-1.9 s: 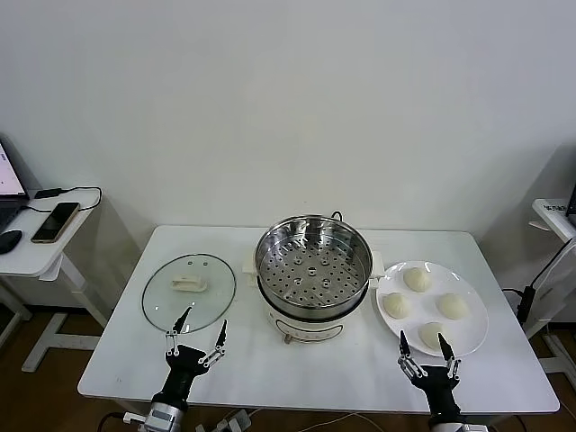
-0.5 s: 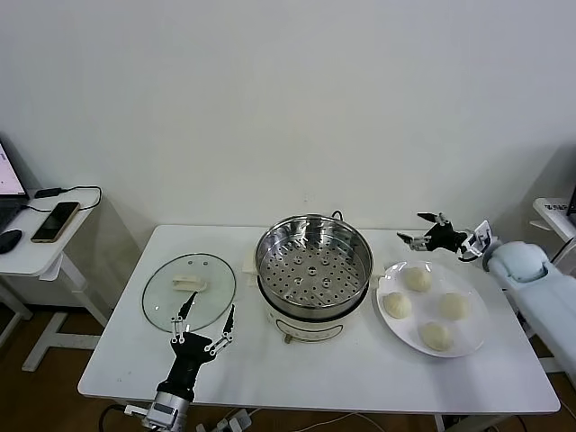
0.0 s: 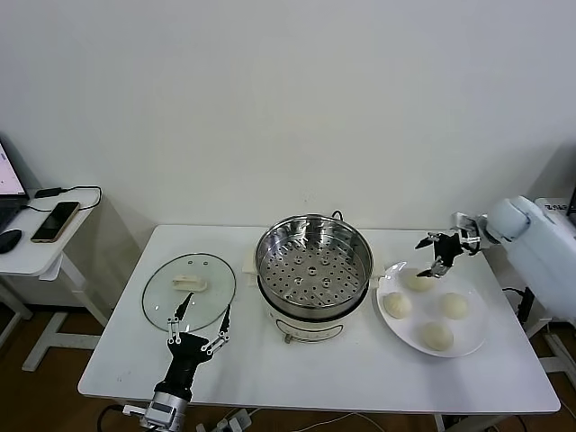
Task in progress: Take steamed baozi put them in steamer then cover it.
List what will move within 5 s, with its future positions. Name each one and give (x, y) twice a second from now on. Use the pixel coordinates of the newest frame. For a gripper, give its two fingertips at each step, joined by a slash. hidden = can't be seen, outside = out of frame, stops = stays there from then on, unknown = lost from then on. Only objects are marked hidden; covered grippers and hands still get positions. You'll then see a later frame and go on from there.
white baozi: (417, 279) (417, 279) (416, 272) (415, 265) (386, 244) (343, 221) (327, 239) (317, 247) (312, 248) stops
robot's left gripper: (190, 293)/(229, 305) (189, 294)/(228, 306) (188, 294)/(227, 306) (185, 290)/(225, 301) (185, 289)/(224, 300) (182, 289)/(222, 299) stops
robot's right gripper: (425, 255)/(429, 283) (426, 262)/(433, 290) (421, 267)/(428, 294) (417, 257)/(424, 279) (370, 207)/(387, 227) (326, 223)/(353, 234) (312, 241)/(340, 247) (300, 245)/(329, 250) (312, 232)/(343, 243) (383, 221)/(404, 249) (411, 264)/(424, 294)

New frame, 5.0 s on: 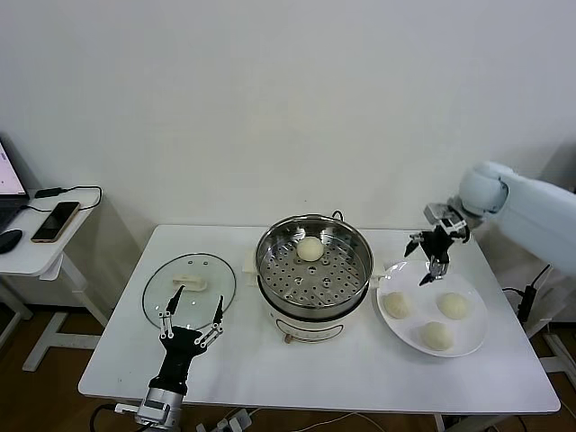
white baozi: (397, 305) (397, 305) (397, 305) (400, 296) (397, 262) (355, 237) (302, 259) (284, 273) (282, 276) stops
robot's right gripper: (411, 264)/(424, 294) (403, 286)/(412, 314) (398, 293)/(406, 319) (401, 288)/(408, 310) (400, 243)/(411, 265) (341, 226)/(354, 248) (293, 253)/(304, 274) (281, 262)/(292, 286) (292, 248)/(306, 278) (382, 231)/(396, 262) (439, 277)/(455, 309)

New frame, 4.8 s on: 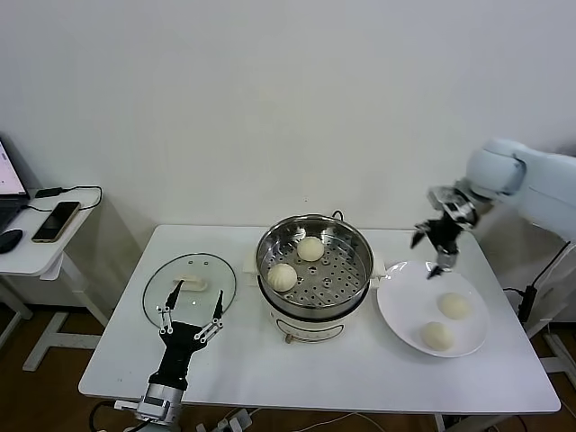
white baozi: (436, 336) (436, 336) (436, 336) (437, 335) (432, 312) (397, 264) (345, 253) (327, 280) (324, 295) stops
robot's right gripper: (426, 256)/(441, 288) (443, 300)/(458, 332) (437, 316)/(451, 347) (434, 322)/(446, 350) (433, 304)/(444, 328) (386, 237)/(406, 259) (325, 251)/(354, 261) (315, 284)/(344, 284) (312, 299)/(342, 296) (309, 296)/(345, 292) (334, 240)/(369, 255)

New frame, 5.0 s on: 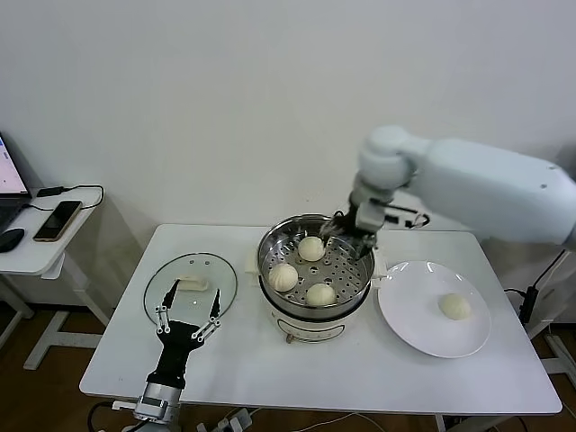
white baozi: (453, 306) (453, 306) (453, 306) (453, 306) (453, 305) (453, 304) (434, 272) (373, 239) (352, 255) (344, 265) (345, 268)
robot's right gripper: (334, 240)/(369, 255) (420, 226)/(439, 256) (460, 263)/(471, 293) (462, 284)/(470, 313) (458, 292)/(466, 321) (458, 290)/(464, 314) (438, 253)/(447, 276) (374, 228)/(385, 251) (345, 243)/(357, 266) (343, 254)/(355, 275) (345, 251)/(360, 277)

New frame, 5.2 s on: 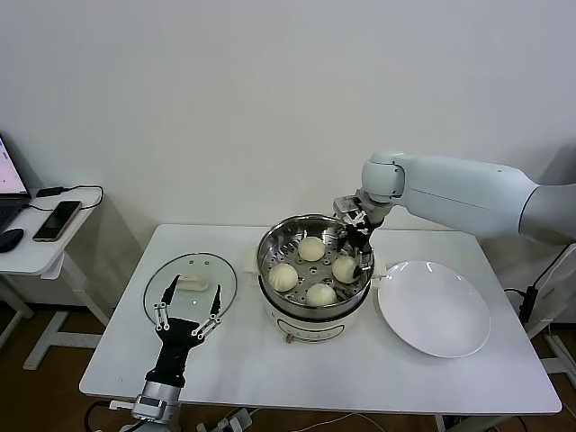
glass lid with white handle: (189, 293) (189, 293) (189, 293) (189, 293) (189, 293) (189, 293) (189, 293) (189, 293) (190, 291) (186, 286) (185, 255)
robot's left gripper: (177, 276)/(219, 286) (178, 272)/(221, 283) (182, 261)/(225, 275) (186, 265)/(219, 283) (186, 277)/(199, 298) (180, 267)/(190, 287) (182, 260)/(192, 280) (184, 254)/(193, 274) (188, 258)/(193, 267) (186, 259)/(188, 261) (177, 227)/(180, 230)
robot's right gripper: (342, 250)/(357, 278) (311, 204)/(317, 237) (368, 125)/(340, 154) (447, 172)/(407, 181) (473, 243)/(434, 244) (465, 273)/(426, 273) (466, 282)/(428, 281) (465, 287)/(427, 285) (465, 286)/(427, 285) (462, 285)/(424, 284) (463, 281)/(424, 280)

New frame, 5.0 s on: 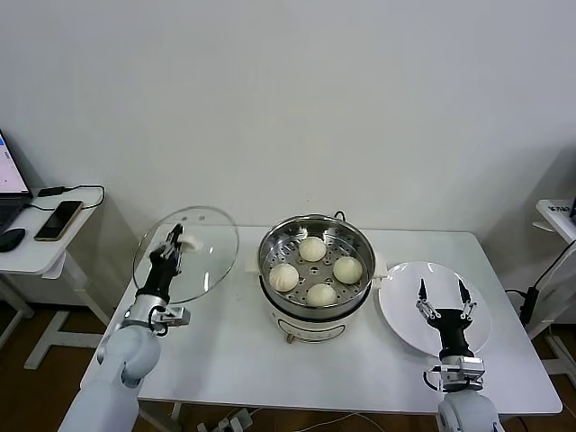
glass lid with white handle: (185, 255) (253, 238) (287, 246) (315, 254) (316, 257) stops
robot's left gripper: (177, 227)/(180, 230) (235, 199)/(238, 202) (298, 207)/(299, 211) (316, 215)/(316, 219) (321, 220)/(321, 224) (320, 222)/(320, 226) (319, 224)/(319, 228) (319, 223)/(318, 231) (316, 218)/(315, 238) (295, 228)/(300, 256) (236, 218)/(264, 243)
robot's right gripper: (463, 281)/(424, 280) (469, 284)/(431, 282) (477, 287)/(437, 284) (476, 287)/(438, 284) (477, 288)/(438, 284) (476, 287)/(438, 283) (476, 285)/(438, 282) (475, 284)/(437, 281) (475, 283)/(436, 280) (473, 279)/(435, 277) (465, 282)/(428, 279)

